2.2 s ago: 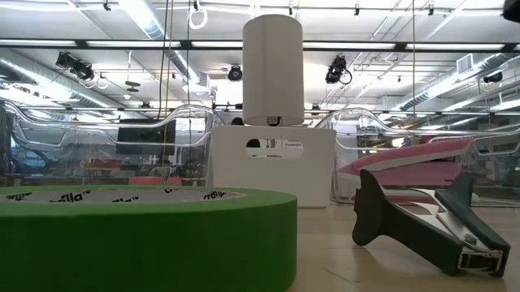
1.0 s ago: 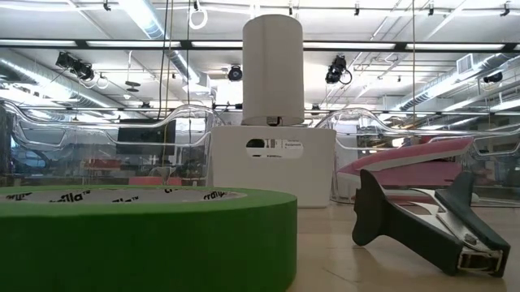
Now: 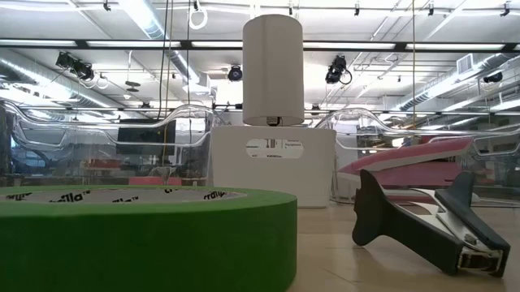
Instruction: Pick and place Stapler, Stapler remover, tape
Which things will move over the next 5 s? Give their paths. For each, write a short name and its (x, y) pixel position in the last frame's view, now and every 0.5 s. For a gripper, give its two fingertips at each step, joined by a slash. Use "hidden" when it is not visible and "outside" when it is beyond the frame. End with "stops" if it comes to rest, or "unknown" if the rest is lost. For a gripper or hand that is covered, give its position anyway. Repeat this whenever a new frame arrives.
purple staple remover: hidden (492, 1) hidden hidden hidden hidden hidden hidden (169, 38) (160, 79) (150, 122)
robot's left gripper: outside outside outside outside outside outside outside outside (178, 21)/(182, 21) (151, 77)/(154, 79) (128, 122)/(133, 120)

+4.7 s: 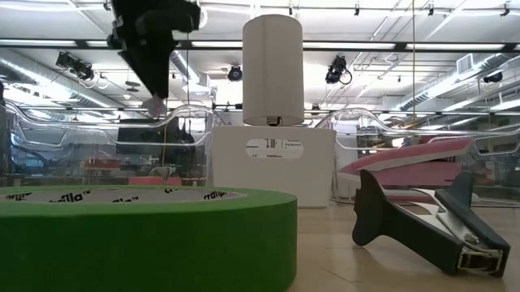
purple staple remover: (154, 106) (147, 133) (140, 160) (136, 176) stops
green tape roll: (130, 243) (130, 243) (130, 243) (130, 243) (130, 243) (130, 243) (130, 243) (130, 243) (130, 243) (126, 243) (119, 227)
robot's left gripper: (158, 97)/(162, 97) (133, 125)/(138, 122) (136, 126)/(146, 119) (138, 126)/(153, 113) (172, 45)/outside (114, 18)/outside (78, 118)/(54, 61) (60, 176)/(51, 165) (79, 186)/(77, 182) (83, 217)/(85, 225) (81, 242)/(78, 251)

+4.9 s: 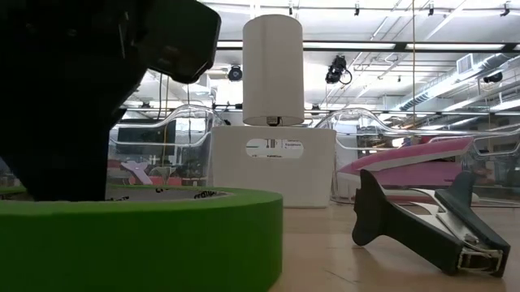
green tape roll: (118, 242) (122, 187) (221, 15) (268, 50) (277, 81) (270, 104) (281, 114) (280, 119) (277, 123) (274, 133) (271, 145)
pink stapler: (409, 170) (409, 170) (409, 170) (409, 170) (409, 170) (409, 170) (416, 170) stops
robot's left gripper: (80, 238)/(76, 254) (112, 216)/(111, 220) (212, 46)/(216, 39) (251, 71)/(255, 70) (256, 96)/(262, 94) (251, 116)/(257, 115) (258, 127)/(264, 126) (255, 127)/(261, 126) stops

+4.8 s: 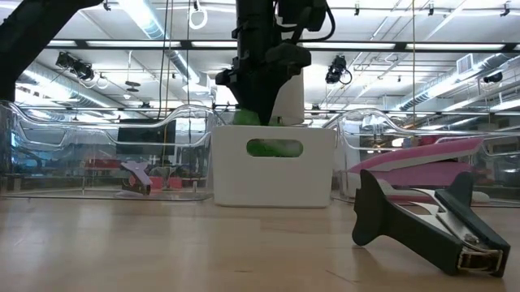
green tape roll: (271, 141) (271, 152) (270, 163) stops
robot's left gripper: (253, 126)/(264, 125) (241, 119)/(251, 121) (217, 95)/(226, 98) (204, 103)/(212, 107) (210, 103)/(216, 104) (188, 98)/(194, 99) (150, 126)/(157, 126) (155, 158)/(162, 158) (157, 172)/(164, 172) (163, 172)/(173, 173) (158, 188)/(164, 190)

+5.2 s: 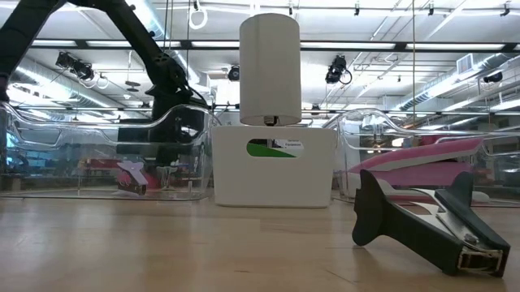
purple staple remover: (132, 177) (132, 177) (132, 177) (132, 177) (132, 177) (139, 177) (143, 177) (145, 177) (139, 177) stops
pink tape roll: (143, 180) (154, 148) (159, 103) (187, 56) (232, 46) (245, 77) (257, 86) (268, 79) (263, 106) (273, 139) (276, 146)
clear plastic bin: (103, 152) (103, 152) (103, 152) (103, 152) (103, 152) (110, 152) (114, 152) (116, 152) (109, 152) stops
robot's left gripper: (154, 184)/(158, 185) (165, 157)/(169, 158) (173, 105)/(176, 103) (201, 48)/(204, 40) (248, 27)/(251, 16) (267, 77)/(272, 69) (273, 72)/(278, 63) (288, 60)/(293, 51) (284, 92)/(290, 85) (295, 90)/(310, 69) (304, 62)/(315, 40)

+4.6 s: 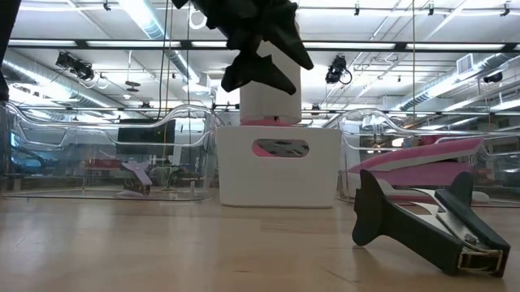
teal staple remover: hidden hidden hidden hidden hidden hidden hidden hidden (45, 38) (160, 11) (149, 59)
robot's left gripper: (296, 90)/(310, 68) (290, 57)/(301, 36) outside outside outside outside outside outside (67, 47)/(60, 46) (201, 9)/(200, 10) (181, 86)/(181, 87)

